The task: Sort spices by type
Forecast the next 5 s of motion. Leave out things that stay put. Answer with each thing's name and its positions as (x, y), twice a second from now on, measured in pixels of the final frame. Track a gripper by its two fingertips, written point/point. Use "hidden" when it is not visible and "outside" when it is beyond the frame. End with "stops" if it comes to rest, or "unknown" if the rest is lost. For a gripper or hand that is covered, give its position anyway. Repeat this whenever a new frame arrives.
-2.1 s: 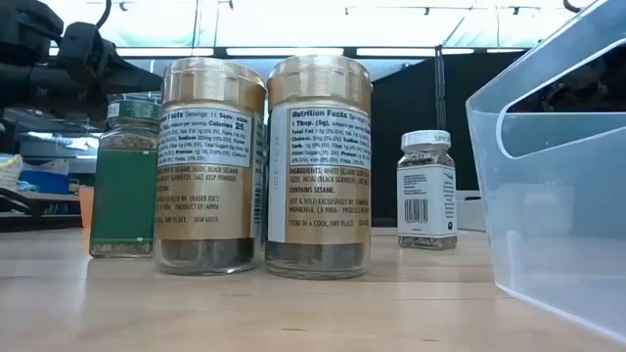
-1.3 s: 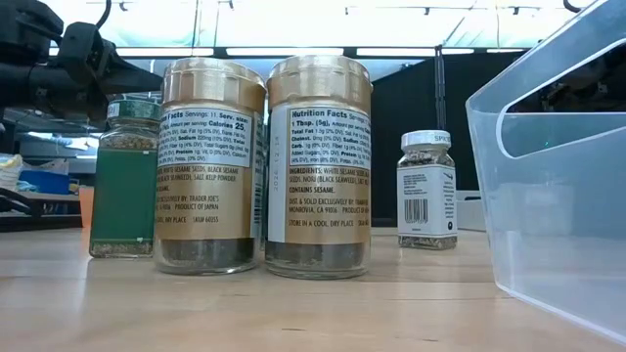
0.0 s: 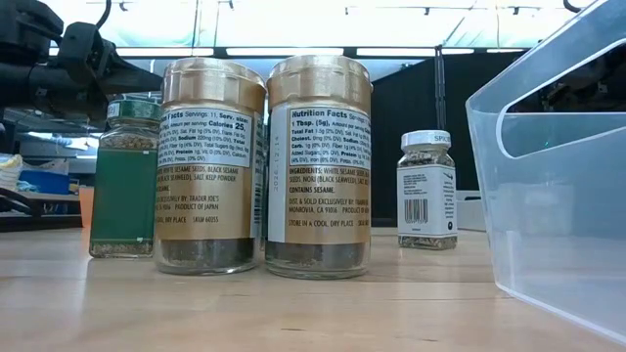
robot's left gripper: (177, 115)/(169, 84) (177, 110)/(169, 78) (168, 55)/(159, 16) (143, 26)/outside outside outside outside outside (172, 22)/outside (172, 82)/(117, 40) (177, 96)/(116, 67)

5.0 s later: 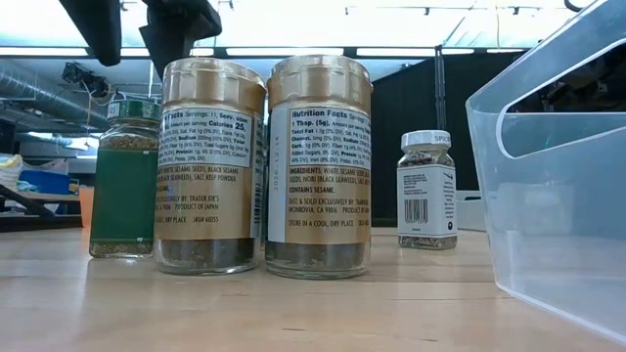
green-labelled spice jar: (126, 179) (124, 179) (121, 179) (121, 178) (122, 178) (106, 174) (127, 119) (139, 78) (231, 4) (207, 15) (224, 27)
robot's left gripper: (177, 96)/(116, 67) (159, 155)/(90, 139) (158, 177)/(89, 167) (163, 174)/(117, 168) (162, 173)/(130, 168) (143, 167)/(108, 158) (161, 122)/(128, 106) (174, 83)/(148, 61) outside (215, 2)/outside (227, 25)/(229, 15)
robot's right gripper: (516, 63)/(491, 87) (516, 63)/(490, 87) (516, 63)/(490, 87) (516, 63)/(491, 87) (516, 63)/(490, 87) (516, 63)/(490, 87) (516, 63)/(490, 87) (516, 63)/(490, 87) (516, 61)/(490, 85) (516, 25)/(491, 53) (512, 12)/(489, 48)

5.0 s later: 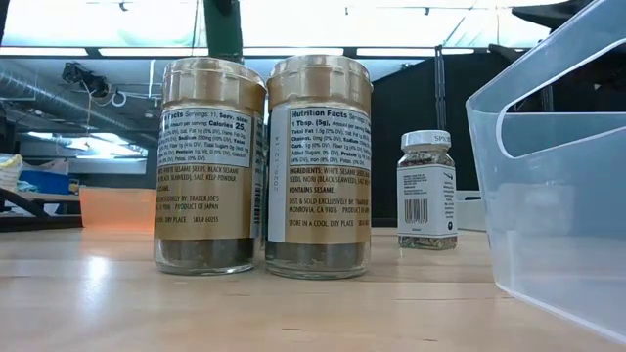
green-labelled spice jar: (224, 27) (202, 11) (157, 50) (150, 90) (155, 128) (159, 165) hidden hidden hidden hidden hidden
robot's left gripper: (227, 25)/(229, 15) (198, 1)/outside (152, 48)/(165, 46) (137, 106)/(155, 106) (146, 140)/(164, 141) (155, 166)/(172, 166) (164, 183)/(181, 184) (158, 193)/(175, 194) (157, 195)/(181, 196) (158, 189)/(184, 190) (177, 146)/(200, 147)
robot's right gripper: (512, 12)/(489, 48) (518, 4)/(493, 42) (513, 10)/(490, 46) (503, 22)/(485, 57) (499, 32)/(483, 65) (497, 35)/(482, 68) (491, 48)/(480, 79) (489, 54)/(479, 84) (488, 55)/(479, 85) (488, 56)/(479, 85) (493, 36)/(481, 67)

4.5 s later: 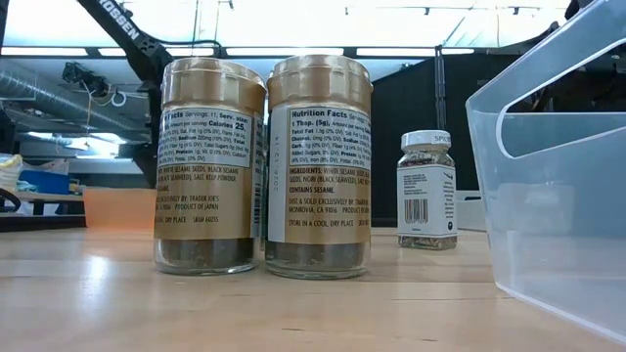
robot's left gripper: (158, 189)/(184, 190) (177, 146)/(200, 147) (214, 90)/(230, 81) (226, 64)/(233, 47) (218, 45)/(219, 27) (217, 34)/(216, 15) (214, 30)/(215, 9) (215, 30)/(217, 10) (215, 34)/(219, 17) (214, 39)/(218, 23) (220, 37)/(226, 20)
robot's right gripper: (488, 56)/(479, 85) (493, 36)/(481, 67) outside outside outside (400, 16)/(370, 46) outside/(325, 27) outside/(310, 28) (336, 9)/(301, 72) (329, 12)/(291, 70) (329, 22)/(293, 75)

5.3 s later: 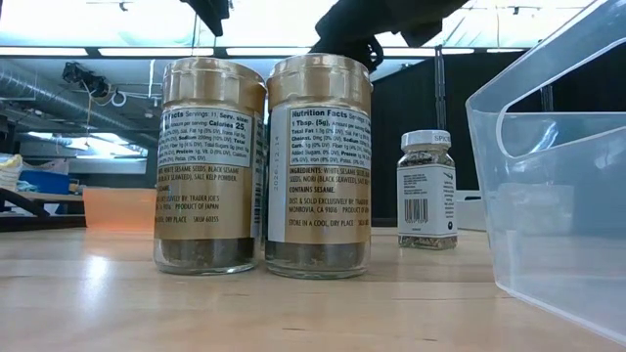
gold-lidded seasoning jar: (319, 166) (319, 166) (321, 167) (320, 167) (313, 137) (336, 71) (380, 47) (406, 83) (428, 95) (453, 127) (463, 149)
robot's left gripper: (220, 37)/(226, 20) (222, 36)/(229, 19) (224, 36)/(231, 18) (225, 36)/(232, 18) (226, 35)/(233, 17) (230, 34)/(237, 17) (232, 34)/(240, 17) (239, 32)/(248, 15) stops
robot's right gripper: (326, 36)/(294, 83) (310, 69)/(283, 113) (318, 88)/(293, 122) (308, 99)/(301, 133) (291, 57)/(288, 108) outside/(316, 32) outside/(367, 17) (398, 48)/(395, 65) (413, 65)/(415, 76) (441, 109)/(450, 113) (445, 135)/(460, 138)

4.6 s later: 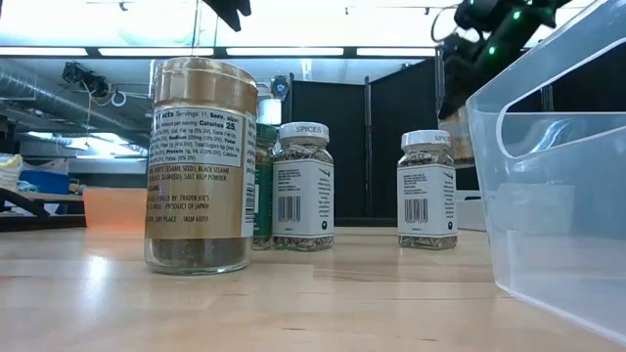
gold-lidded seasoning jar: (458, 135) (464, 153) (471, 171) (469, 190) (469, 198) stops
robot's left gripper: (239, 32)/(248, 16) (239, 32)/(248, 16) (239, 32)/(249, 18) (239, 32)/(250, 18) (241, 31)/(250, 18) (241, 31)/(250, 18) (257, 18)/(260, 3) outside outside outside outside
robot's right gripper: (440, 117)/(452, 120) (447, 139)/(463, 142) (454, 146)/(470, 149) (454, 164)/(471, 167) (458, 171)/(476, 174) (448, 149)/(467, 154) (429, 7)/(426, 38) outside (428, 42)/(407, 73) (410, 113)/(385, 131) (420, 158)/(394, 164)

